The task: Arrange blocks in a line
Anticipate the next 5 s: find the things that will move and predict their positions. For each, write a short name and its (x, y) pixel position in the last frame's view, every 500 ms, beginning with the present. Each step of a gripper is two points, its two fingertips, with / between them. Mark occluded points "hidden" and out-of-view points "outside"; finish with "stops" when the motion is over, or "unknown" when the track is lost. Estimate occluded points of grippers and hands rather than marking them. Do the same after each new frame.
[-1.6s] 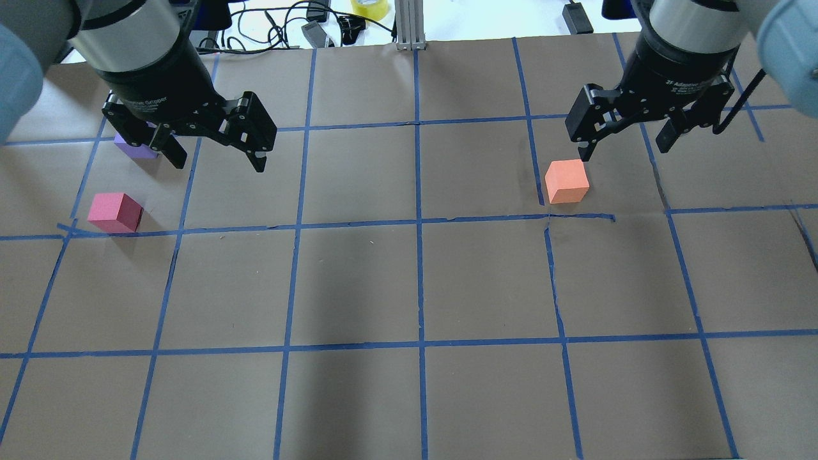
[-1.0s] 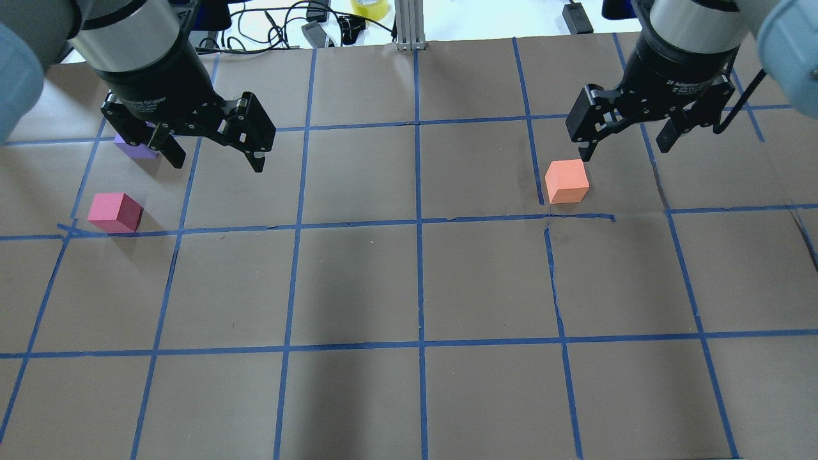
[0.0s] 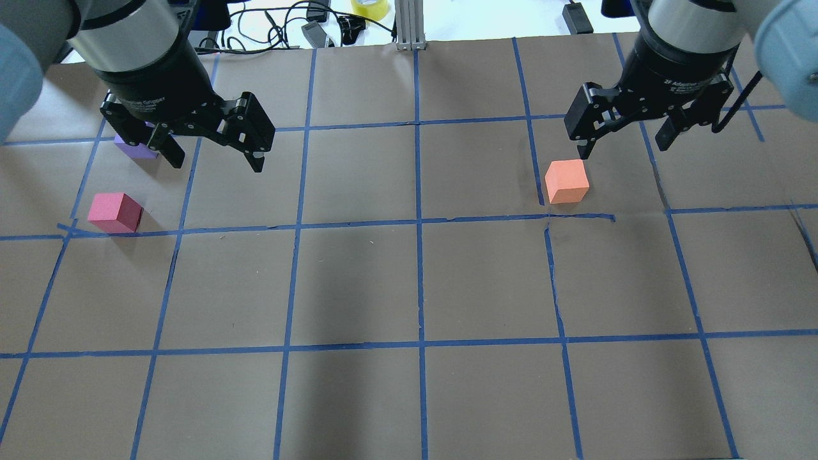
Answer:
orange block: (566, 181) (566, 181) (566, 181) (566, 181) (566, 181) (566, 181) (567, 182) (569, 183) (539, 163) (472, 171) (408, 184)
robot's right gripper: (584, 153)/(656, 145) (583, 152)/(653, 146) (562, 140)/(621, 133) (552, 142)/(603, 133) (558, 152)/(604, 145) (556, 164)/(600, 160) (550, 177)/(592, 174) (555, 182)/(581, 180) (526, 163)/(553, 161) (459, 171)/(486, 171) (398, 181)/(424, 184)

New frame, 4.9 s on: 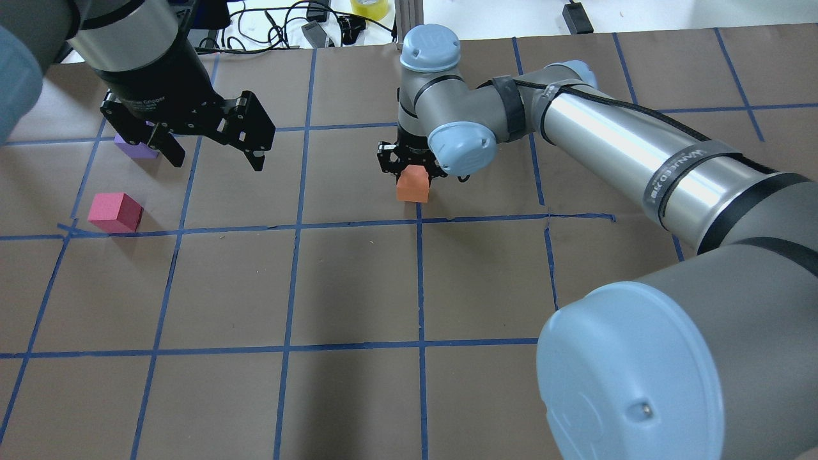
orange block: (413, 183) (376, 191) (342, 199) (321, 204) stops
robot's left gripper: (185, 162)/(258, 165) (185, 162)/(258, 165) (185, 162)/(258, 165) (185, 161)/(257, 164) (183, 161)/(256, 164) (182, 161)/(255, 165) (198, 154)/(266, 157) (248, 181)/(303, 183) (278, 180)/(324, 186) (291, 192)/(333, 200) (300, 196)/(340, 204)
robot's right gripper: (403, 180)/(429, 183) (374, 188)/(400, 192) (329, 193)/(354, 198) (313, 198)/(338, 205) (297, 190)/(338, 203) (312, 172)/(354, 185) (360, 147)/(406, 156) (443, 128)/(491, 125) (539, 118)/(592, 110) (585, 123)/(650, 112) (588, 115)/(655, 103)

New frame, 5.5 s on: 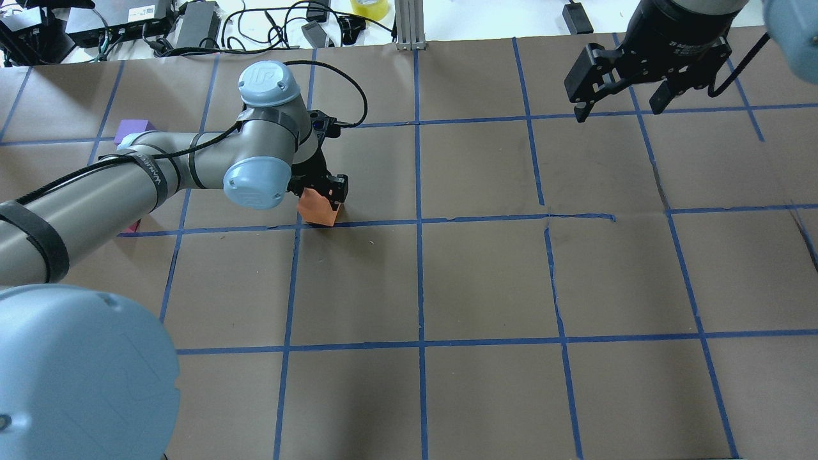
orange block: (320, 206) (303, 189) (236, 153) (186, 153) (135, 153) (116, 156) (119, 159) (121, 163) (124, 169) stops
robot's left gripper: (304, 200)/(337, 206) (302, 186)/(325, 190) (232, 152)/(256, 153) (161, 146)/(185, 148) (125, 144)/(149, 149) (101, 154)/(125, 157) (108, 159)/(131, 162) (115, 163)/(137, 164) (117, 167)/(139, 167) stops
robot's right gripper: (581, 115)/(651, 109) (588, 137)/(659, 130) (592, 147)/(665, 137) (592, 148)/(664, 137) (592, 149)/(664, 138) (589, 152)/(659, 142) (590, 153)/(660, 142) (589, 154)/(660, 143) (589, 155)/(659, 144) (588, 156)/(658, 145) (586, 165)/(655, 155)

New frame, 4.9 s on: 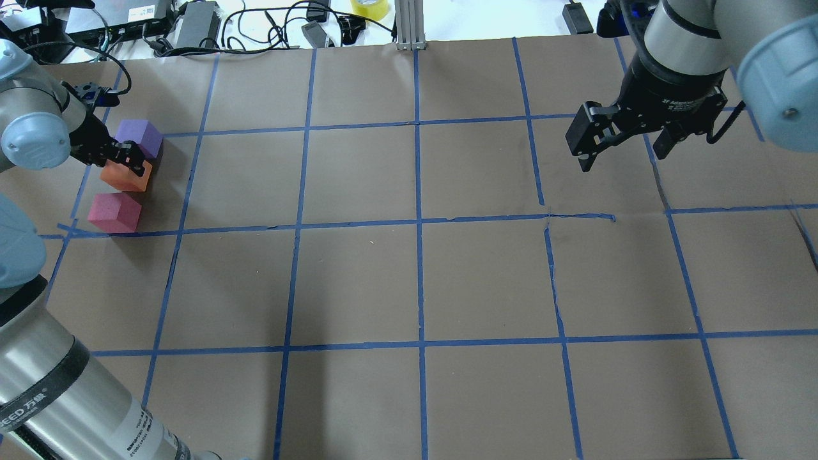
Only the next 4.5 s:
robot's left gripper: (120, 171)/(141, 172) (122, 174)/(143, 174) (110, 168)/(148, 170) (88, 149)/(129, 151) (36, 133)/(86, 135) (1, 146)/(59, 145) (49, 146)/(111, 134) (135, 150)/(202, 140) (164, 163)/(232, 158) (171, 166)/(238, 162)

